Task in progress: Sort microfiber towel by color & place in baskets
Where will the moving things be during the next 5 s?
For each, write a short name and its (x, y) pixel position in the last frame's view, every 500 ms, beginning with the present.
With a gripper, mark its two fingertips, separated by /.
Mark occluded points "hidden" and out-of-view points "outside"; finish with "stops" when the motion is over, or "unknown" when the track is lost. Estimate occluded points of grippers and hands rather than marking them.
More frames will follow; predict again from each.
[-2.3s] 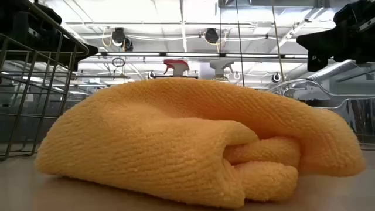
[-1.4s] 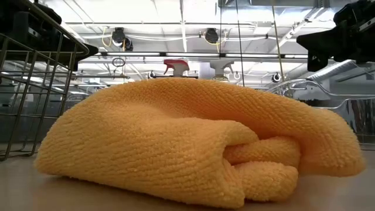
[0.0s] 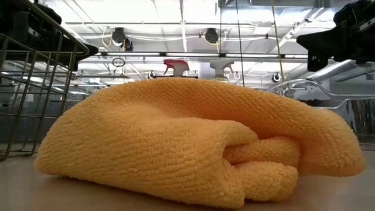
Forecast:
robot's left gripper: (97, 52)/(96, 51) (97, 52)/(96, 52) (97, 52)/(96, 52) (97, 52)/(96, 51) (93, 31)/(93, 31) outside outside outside outside outside (143, 9)/(143, 9)
robot's right gripper: (297, 39)/(297, 39) (297, 39)/(297, 39) (297, 39)/(297, 39) (297, 39)/(297, 39) (297, 38)/(297, 38) (297, 39)/(297, 39) (297, 42)/(297, 42) (301, 40)/(301, 40) (299, 17)/(299, 17) outside (267, 21)/(267, 21)

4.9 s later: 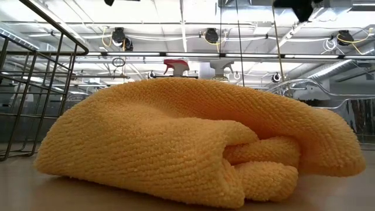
orange microfiber towel with white tag: hidden hidden hidden hidden hidden hidden hidden hidden (138, 70) (149, 48) (155, 36)
robot's left gripper: (141, 1)/(141, 1) (136, 43)/(137, 43) (126, 74)/(128, 73) (120, 101)/(121, 103) (119, 114)/(121, 117) (117, 121)/(119, 123) (118, 120)/(118, 120) (127, 76)/(128, 76) (135, 42)/(135, 42) (144, 5)/(144, 5) outside
robot's right gripper: (272, 7)/(272, 7) (251, 38)/(251, 38) (231, 45)/(231, 45) (226, 57)/(226, 57) (222, 55)/(222, 55) (222, 55)/(222, 55) (227, 49)/(227, 49) (223, 40)/(223, 40) (195, 11)/(195, 11) (172, 66)/(180, 72) (173, 54)/(187, 52)

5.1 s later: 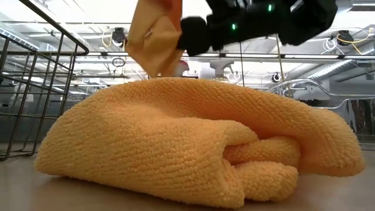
orange microfiber towel with white tag: (156, 34) (163, 30) (168, 33) (175, 40) (212, 30) (259, 3) (288, 13) (315, 26) (334, 52) (341, 80) (341, 93)
robot's left gripper: outside outside outside (164, 3)/outside (155, 2)/outside outside (179, 10)/outside (187, 15)/(189, 1) (189, 22)/(190, 10) (190, 30)/(193, 20) (191, 32)/(194, 23)
robot's right gripper: (173, 42)/(187, 39) (171, 5)/outside (172, 1)/outside (177, 10)/(178, 9) outside outside outside outside (321, 35)/(321, 35) (326, 63)/(326, 63) (328, 76)/(328, 76)

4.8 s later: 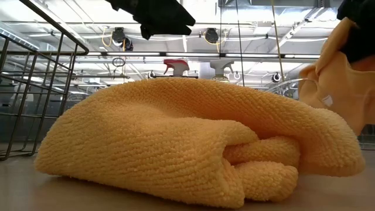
orange microfiber towel with white tag: (341, 89) (340, 99) (339, 106) (339, 109) (342, 108) (343, 108) (345, 107) (346, 107) (340, 122) (339, 125) (340, 125)
robot's left gripper: (191, 32)/(194, 24) (193, 46)/(196, 39) (194, 54)/(198, 48) (193, 56)/(199, 46) (192, 56)/(199, 45) (192, 56)/(198, 45) (193, 49)/(198, 38) stops
robot's right gripper: (325, 69)/(325, 70) (323, 83)/(323, 83) (315, 97)/(317, 98) (331, 106)/(335, 106) (340, 85)/(341, 85) outside outside (322, 60)/(321, 60) (348, 111)/(348, 111) (356, 130)/(356, 130) (357, 138)/(357, 138)

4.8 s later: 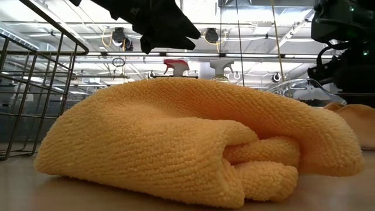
orange microfiber towel: (198, 141) (198, 141) (198, 141) (198, 141) (198, 141) (198, 141) (198, 141) (198, 141) (198, 141) (193, 145) (211, 138)
robot's left gripper: (194, 47)/(199, 36) (194, 47)/(199, 36) (195, 46)/(199, 36) (197, 39)/(201, 25) (192, 11)/outside (225, 30)/(224, 8) (255, 70)/(267, 41) (225, 102)/(230, 94) (212, 105)/(203, 83) (196, 152)/(184, 165) (209, 168)/(209, 170)
robot's right gripper: (355, 133)/(355, 133) (367, 147)/(367, 147) (353, 130)/(353, 130) (325, 86)/(325, 86) (301, 40)/(301, 40) (301, 34)/(301, 34) (319, 48)/(319, 48) (342, 28)/(342, 28) (340, 26)/(340, 26) (339, 25)/(339, 25) (339, 23)/(339, 23)

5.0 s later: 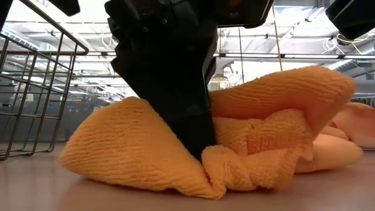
orange microfiber towel: (211, 138) (234, 88) (258, 38) (261, 27) (264, 30) (267, 27) (267, 26) (266, 27) (269, 34) (294, 47) (324, 62)
robot's left gripper: (209, 168)/(209, 170) (250, 128)/(252, 128) (253, 13)/(254, 11) (242, 13)/(243, 11) (240, 15)/(242, 13) (246, 7)/(248, 4) (247, 2)/outside (248, 2)/outside (220, 9)/(230, 3) (185, 2)/(194, 1) (168, 42)/(172, 48)
robot's right gripper: (339, 23)/(339, 23) (340, 21)/(340, 21) (314, 20)/(314, 20) outside/(315, 11) outside outside/(276, 0) (276, 3)/(256, 13) (259, 11)/(253, 13) (257, 21)/(257, 21) outside (297, 28)/(297, 28)

